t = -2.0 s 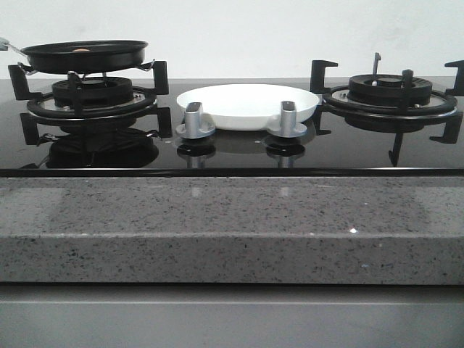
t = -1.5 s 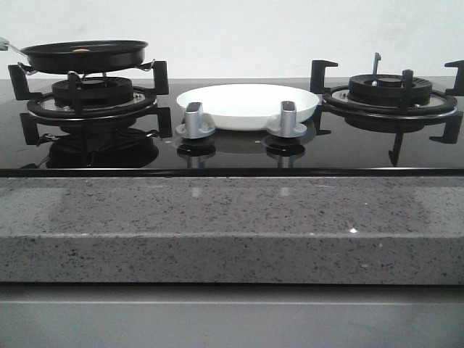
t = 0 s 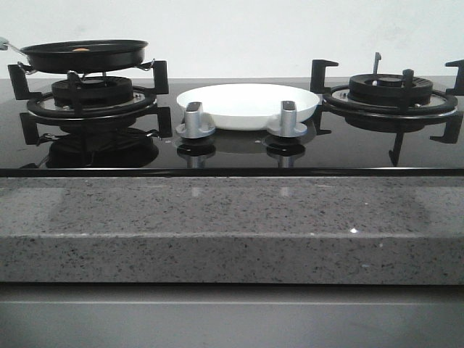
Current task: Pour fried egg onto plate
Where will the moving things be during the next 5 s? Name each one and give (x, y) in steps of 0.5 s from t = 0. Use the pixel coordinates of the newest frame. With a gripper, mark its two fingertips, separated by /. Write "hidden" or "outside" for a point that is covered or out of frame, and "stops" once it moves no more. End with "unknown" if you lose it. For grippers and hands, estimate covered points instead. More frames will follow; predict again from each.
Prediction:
white plate: (248, 107) (248, 107) (248, 107) (248, 107) (248, 107) (248, 107) (248, 107) (248, 107) (241, 103) (236, 84) (232, 78)
right gripper: outside outside outside outside outside outside (304, 76)/(334, 75) (292, 106)/(315, 102) (296, 96)/(303, 95) (297, 77)/(303, 76) (299, 71)/(305, 70)

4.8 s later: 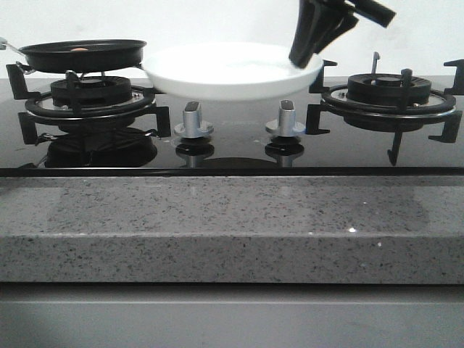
white plate: (233, 71) (232, 89) (231, 103) stops
small black frying pan: (83, 57) (83, 57) (83, 57) (83, 57) (83, 57) (83, 57) (83, 57) (80, 55) (86, 29) (97, 5) (130, 9)
fried egg: (81, 54) (81, 54) (81, 54) (81, 54) (81, 54) (81, 54) (81, 54) (78, 54) hidden hidden (135, 12)
left gripper: outside outside outside outside outside outside (4, 18)/(0, 57) (7, 33)/(2, 48) outside outside outside
right gripper: (297, 65)/(303, 65) (302, 80)/(308, 79) (305, 92)/(312, 91) stops

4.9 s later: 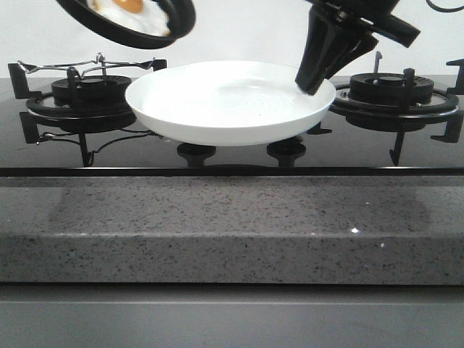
small black frying pan: (123, 10) (159, 6) (178, 3) (170, 2) (157, 2) (122, 7) (87, 12) (76, 35) (77, 45) (81, 52) (83, 56)
fried egg: (129, 12) (162, 9) (192, 24) (217, 66) (238, 100) stops
left gripper: outside outside outside outside outside outside outside (2, 11)/(0, 22) (4, 14)/(0, 24) (10, 22)/(2, 36) (18, 31)/(2, 56)

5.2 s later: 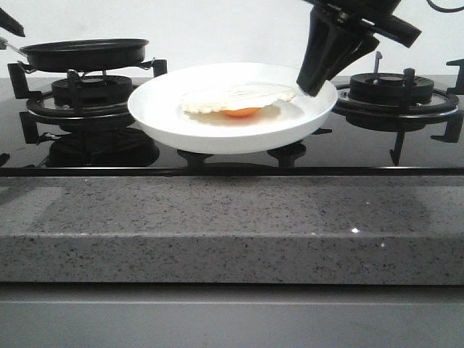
white plate: (233, 108) (233, 108) (233, 108) (233, 108) (233, 108) (233, 104) (235, 86) (237, 67) (242, 86) (245, 107) (245, 107)
fried egg: (238, 100) (238, 100) (238, 100) (238, 100) (238, 100) (238, 97) (240, 80) (242, 63) (245, 83) (247, 104) (247, 104)
left gripper: (23, 35)/(0, 65) (0, 33)/(7, 72) outside outside outside outside outside outside outside outside outside
right gripper: (307, 94)/(313, 92) (307, 94)/(313, 92) (307, 94)/(313, 92) (307, 94)/(313, 92) (307, 94)/(313, 92) (306, 91)/(313, 89) (305, 76)/(311, 75) (304, 62)/(310, 61) (302, 83)/(308, 82) (302, 102)/(310, 101) (311, 36)/(331, 38)

